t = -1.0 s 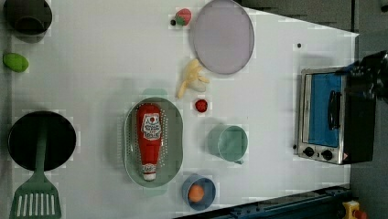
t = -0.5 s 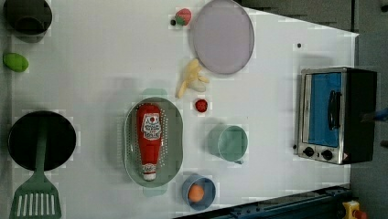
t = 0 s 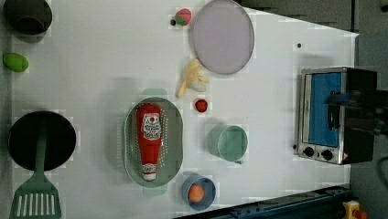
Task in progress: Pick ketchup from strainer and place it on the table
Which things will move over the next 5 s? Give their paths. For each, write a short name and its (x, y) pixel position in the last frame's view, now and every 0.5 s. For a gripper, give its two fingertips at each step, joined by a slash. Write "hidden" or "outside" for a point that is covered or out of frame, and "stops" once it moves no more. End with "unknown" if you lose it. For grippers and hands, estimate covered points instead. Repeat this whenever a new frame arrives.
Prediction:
red ketchup bottle: (149, 139) (149, 139) (149, 139) (149, 139) (149, 139) (149, 139) (149, 138) (164, 140) (185, 141) (227, 129) (290, 97)
black robot gripper: (326, 100)/(353, 103) (222, 129)/(251, 131) (190, 135)/(216, 136) (158, 142)/(182, 142) (139, 142)/(161, 142) (136, 136)/(158, 136) (137, 134)/(157, 134) (154, 135)/(174, 135) (174, 135)/(196, 136) (217, 121)/(239, 121) (280, 90)/(301, 90)

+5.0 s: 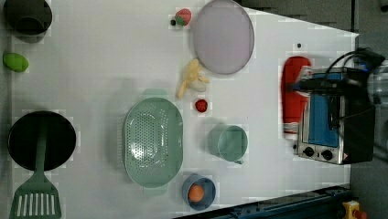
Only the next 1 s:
red ketchup bottle: (295, 95) (308, 106) (286, 114)
black robot gripper: (286, 87)/(306, 88) (301, 98)/(319, 99) (279, 107)/(296, 108)

